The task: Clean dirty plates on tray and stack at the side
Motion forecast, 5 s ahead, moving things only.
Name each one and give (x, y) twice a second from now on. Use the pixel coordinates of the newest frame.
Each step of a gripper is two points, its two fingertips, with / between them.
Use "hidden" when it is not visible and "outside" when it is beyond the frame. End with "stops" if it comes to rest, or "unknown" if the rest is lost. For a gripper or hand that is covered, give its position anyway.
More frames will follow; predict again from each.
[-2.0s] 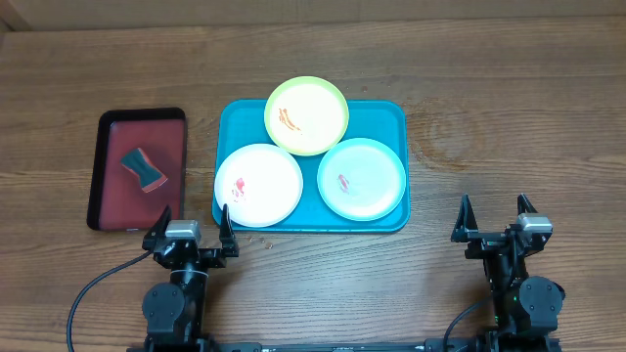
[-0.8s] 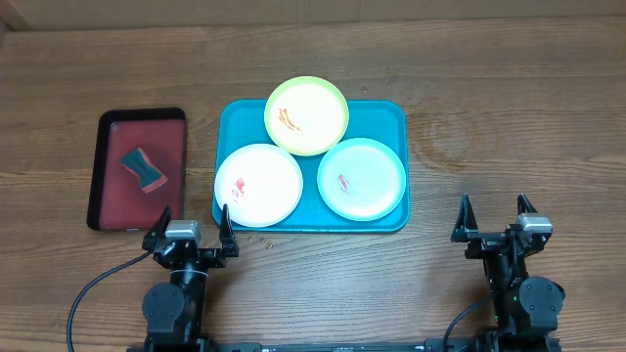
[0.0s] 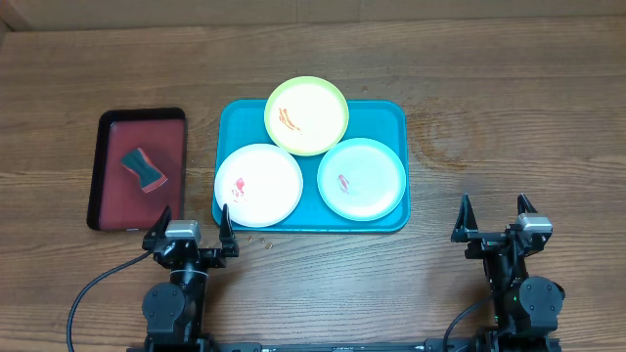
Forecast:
robot's left gripper: (171, 208)/(223, 205) (171, 208)/(223, 205) (141, 201)/(213, 211) (137, 135)/(204, 139) (96, 111)/(154, 91) (100, 151)/(140, 121) (122, 169)/(155, 144) (136, 166)/(142, 161) (143, 195)/(168, 177) (134, 187)/(169, 163) (134, 163)/(140, 158)

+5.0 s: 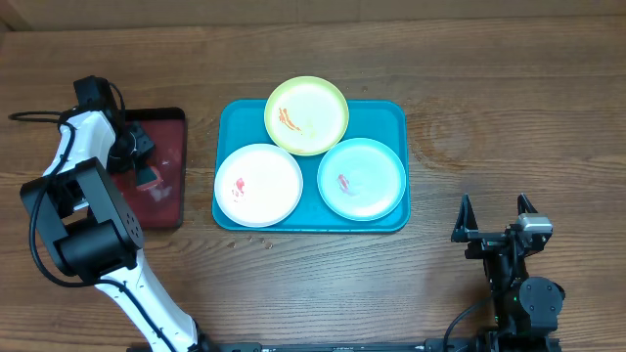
green and pink sponge: (144, 171) (145, 176) (144, 168) (134, 161) (125, 154) (121, 153) (142, 172) (133, 150) (140, 144) (227, 157) (262, 182)
robot's left gripper: (134, 163)/(140, 158) (133, 195)/(167, 172) (138, 181)/(163, 163) (123, 176)/(160, 152) (138, 167)/(139, 167) (110, 127)/(111, 127) (149, 173)/(149, 173) (118, 133)/(118, 133) (145, 155)/(146, 155) (235, 142)/(236, 142) (266, 178)/(266, 178)

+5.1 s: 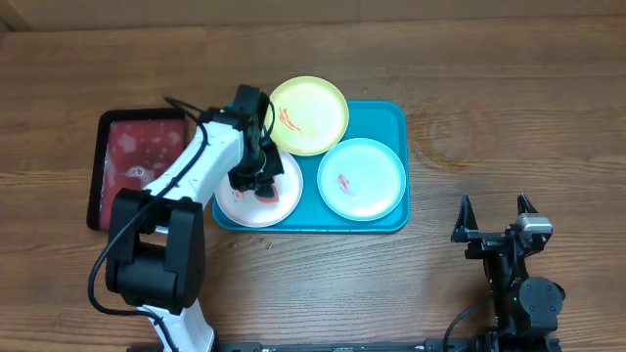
robot's left gripper: (265, 183)/(267, 182) (233, 151)/(266, 140) (173, 115)/(219, 91) (174, 118)/(220, 94) (174, 118)/(220, 94) (174, 118)/(220, 94) (175, 118)/(219, 96) (180, 115)/(213, 99) (186, 118)/(209, 106) (217, 156)/(236, 148) (257, 186)/(269, 181)
robot's right gripper: (466, 196)/(519, 196) (466, 196)/(519, 196) (463, 195)/(516, 192) (486, 196)/(559, 176) (436, 113)/(479, 69) (372, 78)/(396, 72) (324, 103)/(346, 100) (283, 163)/(310, 157) (290, 170)/(308, 165) (295, 172)/(306, 169) (299, 172)/(304, 171)

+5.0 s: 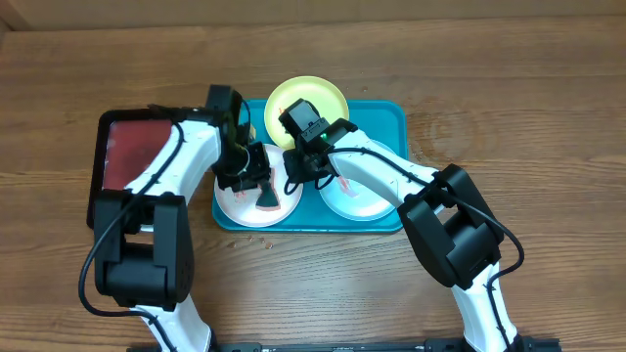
green and pink sponge: (265, 188) (265, 188) (262, 191) (235, 174) (244, 160) (252, 169) (251, 179) (256, 184) (261, 190) (268, 190) (254, 189)
robot's left gripper: (257, 186)/(269, 181) (259, 188)/(269, 184) (259, 189)/(260, 189) (213, 181)/(213, 181) (245, 142)/(245, 142) (261, 162)/(262, 162) (227, 175)/(228, 175) (273, 182)/(273, 182) (257, 186)/(257, 186) (263, 182)/(263, 182) (255, 197)/(256, 197)

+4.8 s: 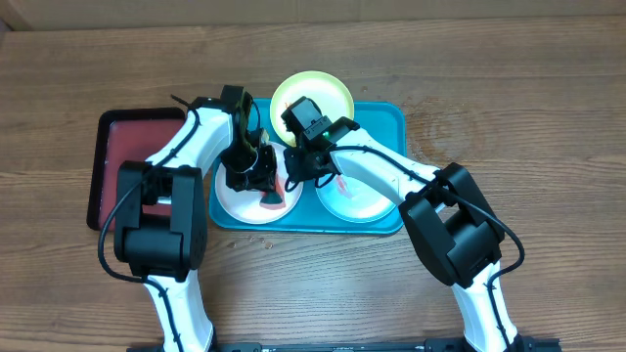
green and pink sponge: (272, 190) (226, 187) (244, 161) (259, 179) (242, 185) (241, 180) (253, 189) (222, 179) (173, 163) (130, 154) (127, 165)
white plate: (259, 182) (253, 184) (256, 172) (258, 181) (256, 180) (257, 175) (257, 178) (253, 181) (248, 150) (244, 119) (243, 94)
robot's left gripper: (270, 190)/(271, 190) (221, 185)/(221, 185) (248, 156)/(248, 156) (264, 176)/(264, 175) (231, 195)/(231, 195) (239, 173)/(239, 173) (258, 189)/(258, 188) (213, 180)/(213, 180) (165, 129)/(165, 128) (115, 144)/(115, 144) (121, 160)/(121, 160)
robot's right gripper: (301, 171)/(301, 171) (297, 174)/(297, 174) (300, 170)/(300, 170) (300, 171)/(300, 171) (300, 171)/(300, 171) (301, 170)/(301, 170) (300, 170)/(300, 170) (295, 170)/(295, 170) (290, 157)/(290, 157) (290, 93)/(290, 93) (264, 79)/(265, 78)

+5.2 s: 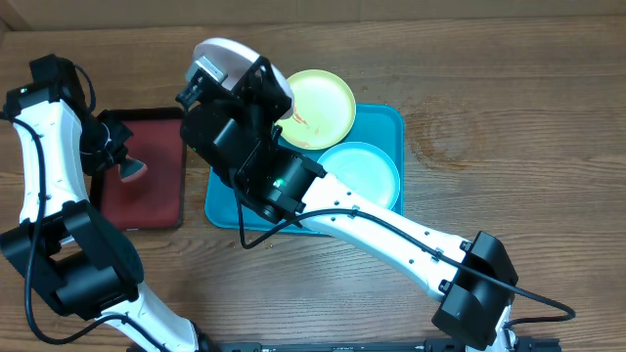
green and pink sponge: (130, 168) (132, 167) (134, 165) (135, 163) (136, 163) (136, 163) (136, 163) (136, 163) (137, 163) (151, 156) (163, 148)
white plate: (244, 80) (305, 72) (401, 79) (464, 108) stops
yellow plate: (314, 110) (314, 110) (314, 110) (314, 110) (314, 110) (314, 110) (314, 110) (291, 122) (269, 135) (258, 164) (262, 162)
robot's left gripper: (121, 160)/(122, 160) (124, 159)/(124, 159) (125, 157)/(125, 157) (126, 156)/(126, 156) (127, 156)/(128, 155) (127, 156)/(128, 156) (127, 156)/(128, 156) (128, 156)/(128, 155) (128, 155)/(129, 155) (146, 148)/(147, 148) (150, 144)/(151, 144)
robot's right gripper: (272, 66)/(272, 66) (305, 99)/(305, 99) (480, 96)/(480, 96) (507, 128)/(510, 129) (437, 92)/(461, 104) (344, 74)/(381, 69) (345, 90)/(363, 87) (346, 99)/(351, 98) (307, 117)/(307, 117) (302, 150)/(303, 150) (304, 151)/(304, 151)

